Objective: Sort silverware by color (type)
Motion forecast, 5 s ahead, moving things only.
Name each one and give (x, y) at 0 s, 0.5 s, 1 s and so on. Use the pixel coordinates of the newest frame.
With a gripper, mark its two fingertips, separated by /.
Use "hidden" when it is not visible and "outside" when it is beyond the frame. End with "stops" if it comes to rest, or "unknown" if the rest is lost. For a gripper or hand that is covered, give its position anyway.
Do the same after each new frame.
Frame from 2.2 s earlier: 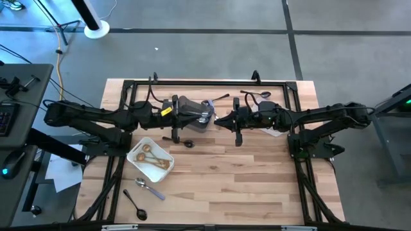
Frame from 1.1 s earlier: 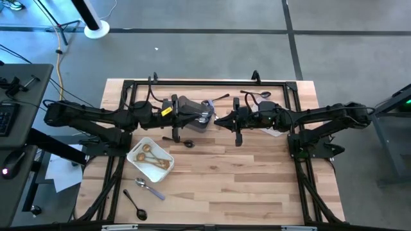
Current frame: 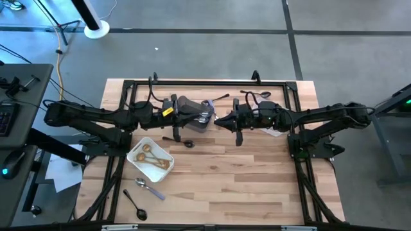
robot's left gripper: (199, 114)/(199, 114) (199, 111)/(199, 111) (195, 97)/(195, 97) stops
robot's right gripper: (214, 122)/(214, 122) (220, 91)/(220, 91) (246, 67)/(246, 67) (257, 83)/(259, 82) (255, 89)/(259, 88) (254, 94)/(257, 93) (254, 94)/(257, 92) (253, 95)/(257, 93) (253, 98)/(257, 96) stops

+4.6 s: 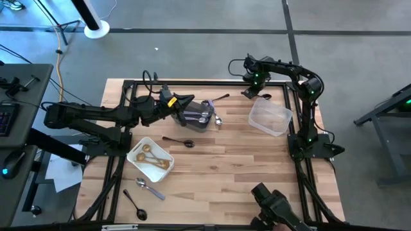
black spoon: (258, 95) (258, 95) (257, 96) (257, 96) (257, 96) (252, 91) (233, 83) (232, 95) (231, 106) (225, 119) (220, 123)
robot's left gripper: (194, 96)/(194, 96) (194, 96)/(194, 96) (194, 96)/(194, 96) (194, 96)/(194, 96) (194, 96)/(194, 96) (194, 96)/(194, 96) (194, 95)/(194, 95) (194, 95)/(194, 95) (194, 95)/(194, 95) (200, 113)/(200, 113) (200, 115)/(200, 115)
robot's right gripper: (254, 98)/(257, 95) (253, 99)/(256, 96) (255, 98)/(255, 98) (254, 98)/(254, 98) (254, 97)/(254, 97) (248, 91)/(248, 91) (230, 83)/(230, 83) (218, 94)/(218, 94) (228, 104)/(228, 104) (222, 118)/(222, 118) (219, 120)/(219, 120)

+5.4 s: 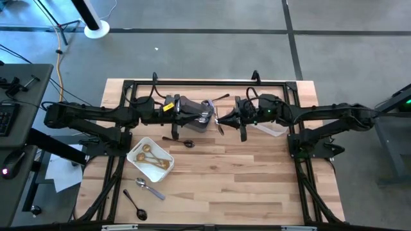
black spoon: (220, 123) (220, 123) (220, 123) (220, 123) (220, 123) (220, 123) (221, 123) (227, 120) (241, 111) (262, 108) (272, 117)
robot's right gripper: (218, 121)/(218, 121) (218, 121)/(218, 121) (218, 121)/(218, 121) (218, 121)/(218, 121) (218, 121)/(218, 121) (218, 121)/(218, 121) (218, 121)/(218, 121) (227, 116)/(227, 116) (239, 108)/(239, 108) (260, 107)/(260, 107) (270, 116)/(270, 116)

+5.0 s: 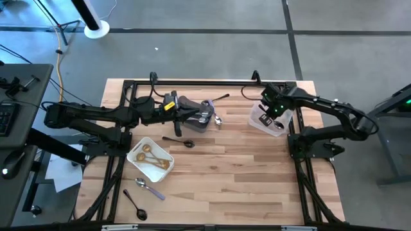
robot's right gripper: (270, 116)/(270, 116) (268, 116)/(268, 116) (266, 119)/(266, 119) (266, 119)/(266, 119) (265, 120)/(267, 118) (264, 118)/(267, 115) (262, 109)/(265, 107) (248, 100)/(250, 97) (223, 109)/(224, 105) (217, 113)/(217, 113) (218, 117)/(218, 117)

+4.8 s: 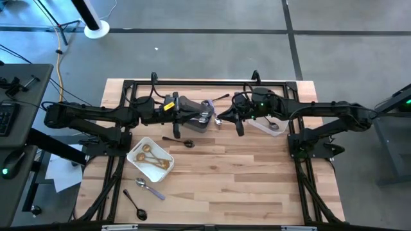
robot's left gripper: (200, 112)/(200, 112) (200, 112)/(200, 112) (200, 112)/(200, 112) (198, 105)/(198, 106) (177, 119)/(180, 125) (179, 136)/(179, 143) (184, 138)/(183, 144) (182, 138)/(181, 145) stops

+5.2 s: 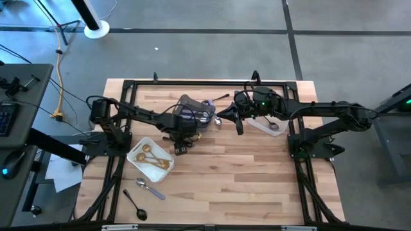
black spoon: (180, 141) (181, 139) (181, 138) (192, 133) (203, 128) (207, 121) (204, 113) (200, 109) (200, 109) (202, 108) (209, 111)
robot's left gripper: (180, 138)/(181, 144) (181, 141)/(181, 142) (181, 142)/(181, 142) (190, 141)/(190, 141) (205, 133)/(205, 133) (212, 124)/(212, 124) (202, 110)/(202, 110) (201, 112)/(201, 112) (201, 110)/(201, 110) (206, 110)/(206, 110) (213, 113)/(213, 113)
robot's right gripper: (217, 115)/(217, 115) (217, 115)/(217, 115) (217, 115)/(217, 115) (217, 115)/(217, 115) (227, 110)/(227, 110) (229, 111)/(229, 111) (227, 111)/(227, 111) (221, 112)/(221, 112) (220, 112)/(220, 112) (214, 114)/(213, 112) (208, 124)/(207, 118)

